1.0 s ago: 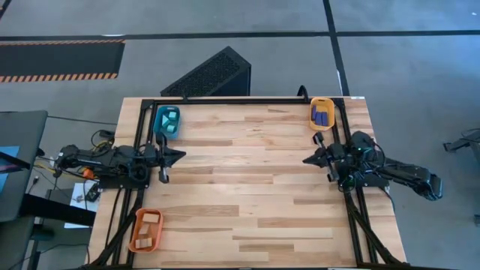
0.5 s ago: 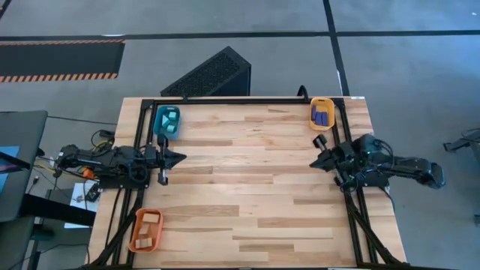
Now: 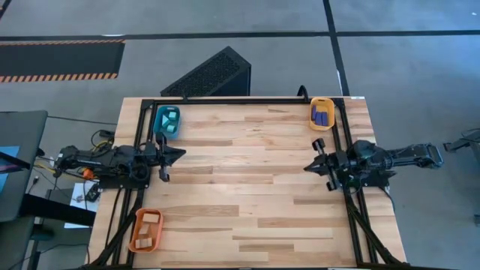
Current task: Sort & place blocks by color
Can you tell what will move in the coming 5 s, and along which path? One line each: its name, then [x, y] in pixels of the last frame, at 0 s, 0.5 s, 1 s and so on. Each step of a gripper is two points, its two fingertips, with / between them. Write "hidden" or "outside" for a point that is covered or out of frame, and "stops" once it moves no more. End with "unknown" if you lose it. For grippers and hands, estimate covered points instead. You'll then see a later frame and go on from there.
robot's right gripper: [304, 170]/[304, 169] [296, 165]/[296, 164] [296, 156]/[296, 156] [296, 167]/[296, 167] stops

